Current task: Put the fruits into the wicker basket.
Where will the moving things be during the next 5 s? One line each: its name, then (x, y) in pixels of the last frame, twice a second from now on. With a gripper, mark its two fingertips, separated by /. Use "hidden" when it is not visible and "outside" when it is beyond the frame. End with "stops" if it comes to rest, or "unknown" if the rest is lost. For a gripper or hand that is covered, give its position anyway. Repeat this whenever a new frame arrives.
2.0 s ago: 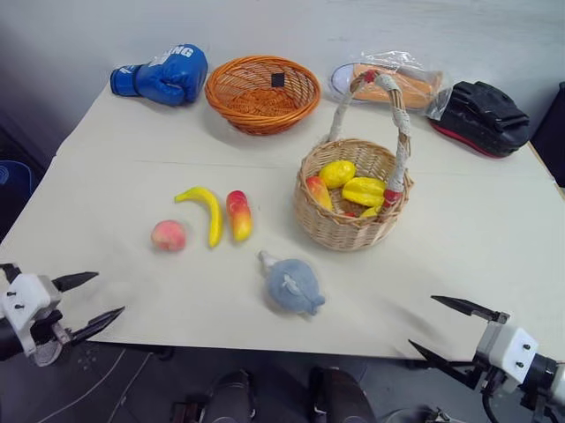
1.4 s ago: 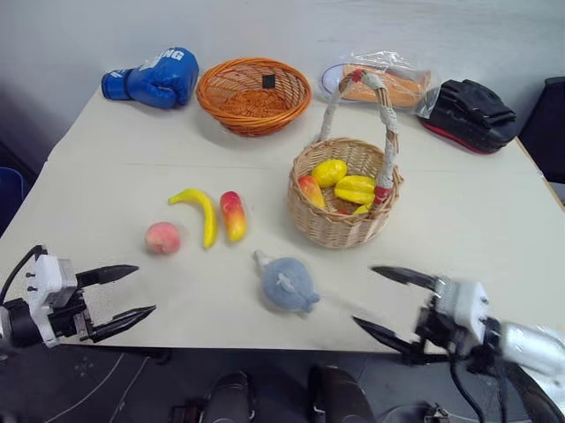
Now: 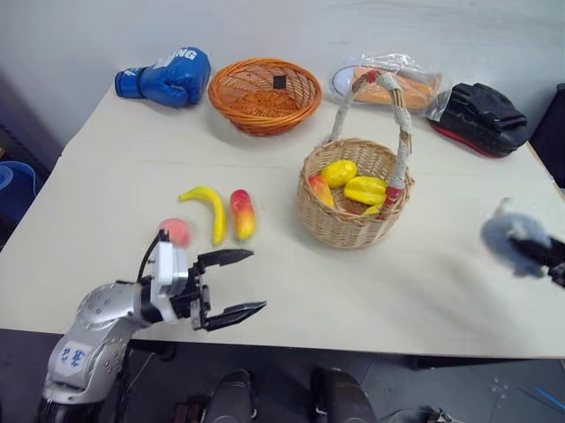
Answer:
blue plush whale: (515, 241) (502, 248) (491, 239) (495, 245) (486, 239) (484, 235) (501, 247) (494, 240) (481, 231) (495, 244) (490, 241)
pink peach: (174, 234) (169, 234) (156, 240) (161, 236) (151, 241) (154, 238) (252, 167) (328, 162) (327, 193) (342, 196) (336, 196)
yellow banana: (210, 208) (207, 208) (195, 212) (200, 210) (190, 213) (190, 213) (207, 209) (199, 210) (186, 216) (202, 210) (197, 211)
red-yellow mango: (243, 214) (240, 214) (228, 216) (233, 215) (223, 218) (223, 218) (240, 215) (232, 216) (220, 219) (235, 215) (230, 216)
wicker basket with handle: (355, 178) (352, 177) (340, 176) (345, 178) (335, 176) (335, 176) (351, 179) (344, 176) (331, 175) (347, 178) (342, 177)
left gripper: (254, 253)/(267, 303) (254, 232)/(265, 279) (136, 230)/(161, 265) (79, 257)/(110, 279) (145, 217)/(166, 245) (154, 233)/(174, 251) (252, 160)/(273, 190) (325, 156)/(344, 182) (217, 138)/(239, 172) (54, 248)/(94, 263) (154, 211)/(188, 226)
right gripper: (516, 233)/(508, 240) (517, 236)/(489, 253) (414, 246)/(393, 286) (354, 248)/(335, 299) (354, 243)/(336, 297) (375, 239)/(350, 282) (470, 232)/(426, 263) (450, 223)/(404, 253) (417, 207)/(377, 245) (354, 226)/(328, 276) (354, 224)/(330, 269)

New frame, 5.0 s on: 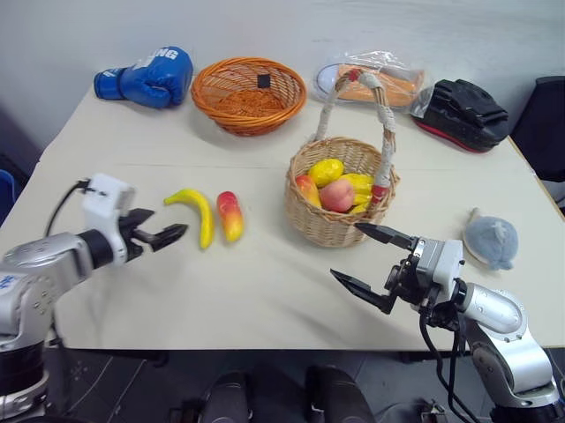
yellow banana: (197, 211) (194, 211) (190, 201) (179, 130) (343, 146) (323, 170) (324, 174) (326, 174) (317, 174) (319, 174) (332, 176)
red-yellow mango: (230, 216) (227, 217) (228, 217) (232, 216) (232, 216) (225, 217) (228, 217) (229, 217) (222, 217) (223, 215) (277, 158)
left gripper: (154, 211)/(188, 226) (194, 222)/(216, 234) (190, 221)/(200, 227) (168, 161)/(177, 174) (303, 165)/(311, 183) (286, 138)/(300, 174) (107, 207)/(139, 229) (119, 215)/(152, 229) (198, 220)/(222, 226) (215, 220)/(231, 228) (262, 162)/(276, 183)
right gripper: (354, 224)/(330, 269) (369, 234)/(342, 277) (371, 230)/(342, 271) (403, 221)/(365, 257) (449, 225)/(401, 255) (440, 216)/(390, 248) (384, 205)/(348, 248) (356, 203)/(328, 251) (356, 207)/(328, 250) (365, 219)/(334, 259) (417, 226)/(375, 259)

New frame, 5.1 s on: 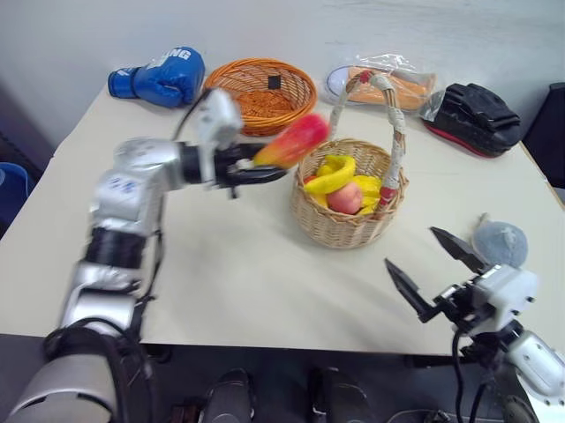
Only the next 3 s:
blue plush whale: (500, 244) (480, 233) (480, 232) (490, 236) (490, 235) (492, 237) (494, 240)
pink peach: (344, 197) (327, 195) (326, 193) (336, 192) (340, 193) (389, 185) (435, 185)
yellow banana: (335, 176) (317, 173) (317, 174) (328, 174) (331, 175) (382, 168) (431, 167)
red-yellow mango: (290, 145) (337, 182) (342, 200) (353, 201) (358, 203) (407, 198) (453, 198)
wicker basket with handle: (350, 179) (331, 176) (331, 174) (342, 175) (345, 176) (395, 170) (444, 171)
left gripper: (274, 147)/(288, 172) (306, 157)/(319, 188) (254, 164)/(264, 206) (220, 196)/(230, 240) (243, 193)/(252, 239) (247, 199)/(254, 243) (251, 204)/(257, 247)
right gripper: (430, 227)/(385, 258) (445, 214)/(394, 239) (409, 185)/(364, 210) (382, 165)/(348, 182) (385, 172)/(364, 173) (437, 172)/(416, 170) (486, 180)/(462, 177)

